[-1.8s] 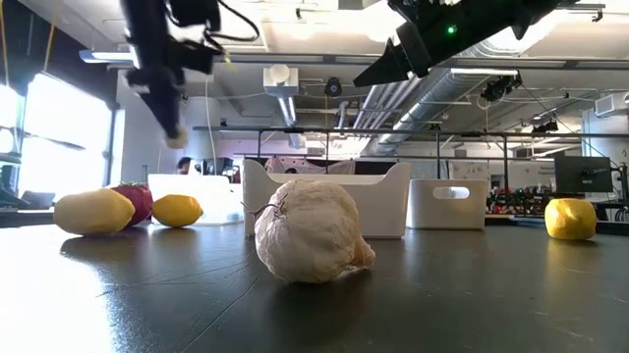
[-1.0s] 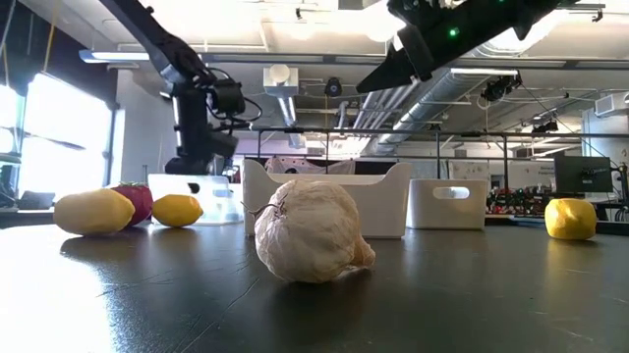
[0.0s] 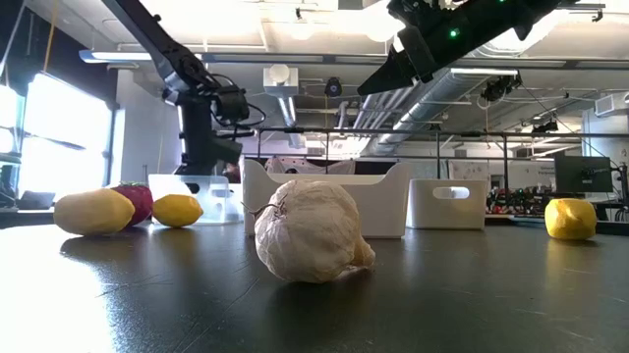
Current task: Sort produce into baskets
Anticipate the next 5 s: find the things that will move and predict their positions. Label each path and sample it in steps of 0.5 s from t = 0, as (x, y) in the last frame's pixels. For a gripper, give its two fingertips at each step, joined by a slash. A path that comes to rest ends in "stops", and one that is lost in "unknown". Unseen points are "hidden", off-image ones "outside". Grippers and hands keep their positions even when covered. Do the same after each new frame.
yellow lemon: (177, 211) (177, 211) (177, 211) (177, 211) (177, 211) (177, 211) (177, 211) (179, 211) (209, 176) (252, 128) (277, 136)
left gripper: (193, 204)/(211, 203) (208, 165)/(219, 164) (223, 126)/(227, 125) (212, 129)/(215, 127) (201, 133)/(203, 130) (184, 162)/(190, 158) (172, 197)/(179, 192) (171, 217)/(178, 211) (201, 187)/(207, 180) (246, 138)/(251, 133) (270, 142)/(275, 138)
right gripper: (357, 91)/(360, 95) (354, 91)/(357, 95) (351, 91)/(354, 95) (322, 93)/(325, 97) (294, 94)/(297, 98) (302, 108)/(305, 112) (305, 114)/(309, 118) (307, 117)/(311, 121) (331, 107)/(335, 111) (360, 102)/(364, 106) (370, 105)/(374, 109)

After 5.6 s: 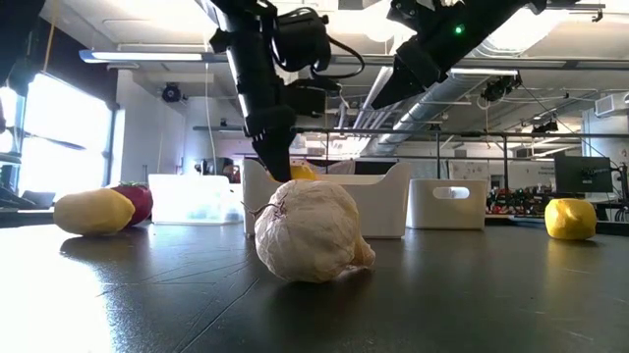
left gripper: (284, 184)/(289, 180) (286, 188)/(291, 184) (289, 177)/(294, 176) (216, 129)/(205, 123) outside outside outside outside outside outside (72, 94)/(81, 92)
right gripper: (371, 106)/(374, 110) (371, 106)/(374, 110) (371, 108)/(375, 112) (371, 108)/(375, 112) (373, 109)/(377, 113) (376, 111)/(380, 115) (376, 112)/(380, 116) (376, 112)/(380, 116) (358, 111)/(364, 116) (328, 109)/(336, 118) (298, 108)/(308, 119)

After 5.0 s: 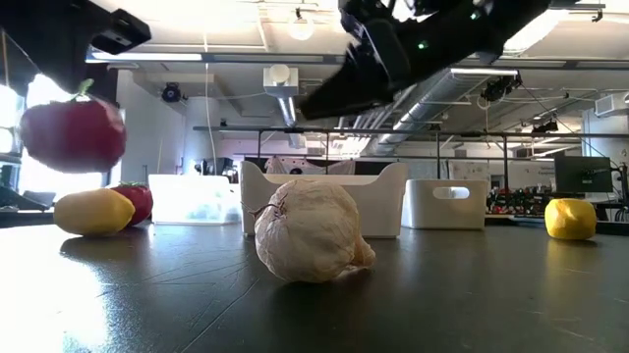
red tomato with green stem: (74, 134) (98, 140) (97, 139) (108, 140) (116, 141) (125, 143) (126, 142) (134, 142) (127, 140) (136, 138) (144, 135)
left gripper: (72, 94)/(81, 92) (101, 102)/(109, 99) (106, 109)/(114, 106) (112, 109)/(120, 106) (117, 108)/(125, 104) (123, 111)/(131, 107) (125, 110)/(133, 106) (126, 109)/(134, 105) (129, 108)/(136, 104) (138, 102)/(146, 99) (147, 97)/(155, 95)
right gripper: (298, 108)/(308, 119) (237, 109)/(250, 125) (165, 99)/(186, 116) (160, 119)/(173, 128) (184, 141)/(190, 148) (167, 130)/(194, 138) (143, 84)/(177, 102) (137, 85)/(167, 104) (116, 115)/(146, 123) (118, 125)/(146, 130) (121, 135)/(147, 137)

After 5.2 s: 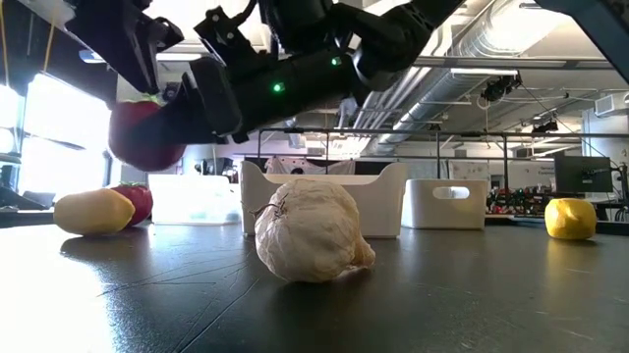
red tomato with green stem: (147, 134) (203, 129) (268, 122) (355, 114) (407, 135) (431, 161) (440, 173) (445, 179) (446, 181) (444, 182) (449, 194)
left gripper: (150, 95)/(158, 93) (180, 84)/(181, 86) (209, 74)/(203, 79) (223, 73)/(218, 79) (225, 78)/(220, 84) stops
right gripper: (122, 139)/(147, 139) (183, 135)/(202, 137) (255, 128)/(268, 129) (346, 119)/(359, 117) (395, 141)/(411, 139) (417, 165)/(438, 166) (424, 177)/(450, 178) (428, 183)/(456, 184) (430, 185)/(457, 186) (429, 186)/(457, 187) (433, 198)/(465, 199)

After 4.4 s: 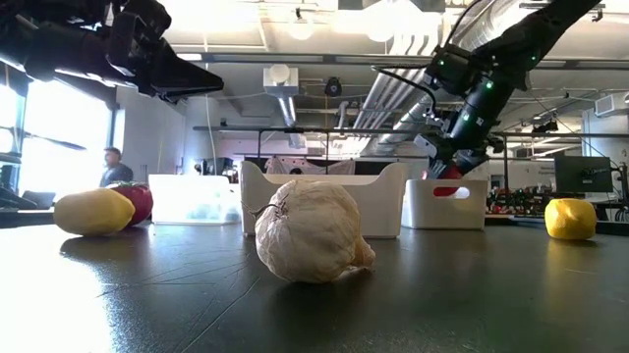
red tomato with green stem: (443, 179) (449, 193) (450, 195) (451, 198) (455, 202) (457, 208) stops
right gripper: (428, 183)/(455, 184) (432, 198)/(465, 199) (433, 199)/(467, 200) (434, 200)/(469, 201) (434, 201)/(472, 202) (435, 194)/(450, 194) (445, 184)/(454, 184) (449, 198)/(456, 197) (443, 182)/(449, 182) (418, 151)/(424, 153) (431, 140)/(438, 142)

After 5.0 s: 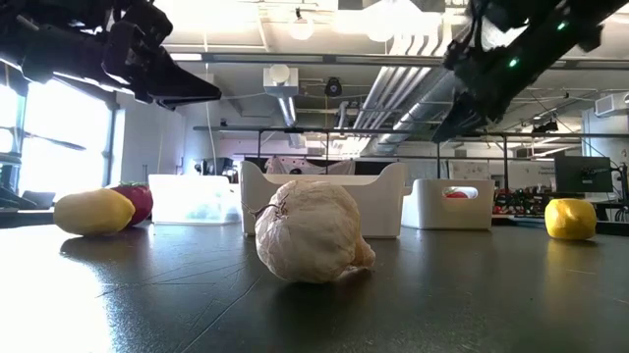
white garlic bulb: hidden hidden hidden hidden hidden hidden hidden hidden hidden (544, 77) (403, 87)
left gripper: (221, 94)/(217, 99) (221, 96)/(216, 101) (221, 96)/(216, 101) (221, 98)/(216, 103) (220, 99)/(216, 104) (220, 99)/(216, 104) (220, 99)/(216, 104) (220, 99)/(216, 104) (221, 98)/(217, 103) (226, 94)/(221, 99) (235, 91)/(228, 97)
right gripper: (431, 140)/(438, 142) (469, 115)/(507, 116) (585, 118)/(624, 126) outside outside outside outside outside outside (543, 69)/(556, 76) (400, 83)/(416, 85)

